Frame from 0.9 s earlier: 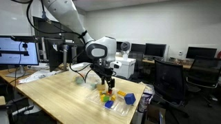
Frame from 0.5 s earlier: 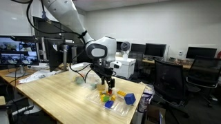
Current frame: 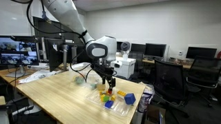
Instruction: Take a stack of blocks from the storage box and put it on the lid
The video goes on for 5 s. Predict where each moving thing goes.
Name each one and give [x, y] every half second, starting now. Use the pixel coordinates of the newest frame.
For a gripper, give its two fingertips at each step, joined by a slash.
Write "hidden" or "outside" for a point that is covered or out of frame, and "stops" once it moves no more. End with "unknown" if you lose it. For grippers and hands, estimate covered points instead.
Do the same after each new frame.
yellow block stack: [98, 81] [98, 81] [98, 81] [98, 81] [98, 81] [98, 81] [98, 81] [98, 81] [98, 81] [99, 82] [102, 78]
black robot gripper: [104, 85]/[110, 91] [107, 73]/[114, 78] [97, 68]/[106, 71] [87, 63]/[96, 65] [86, 68]/[96, 69] [89, 72]/[99, 72] [89, 73]/[99, 73] [92, 75]/[99, 76] [94, 77]/[99, 79] [97, 80]/[100, 82] [101, 77]/[104, 78]

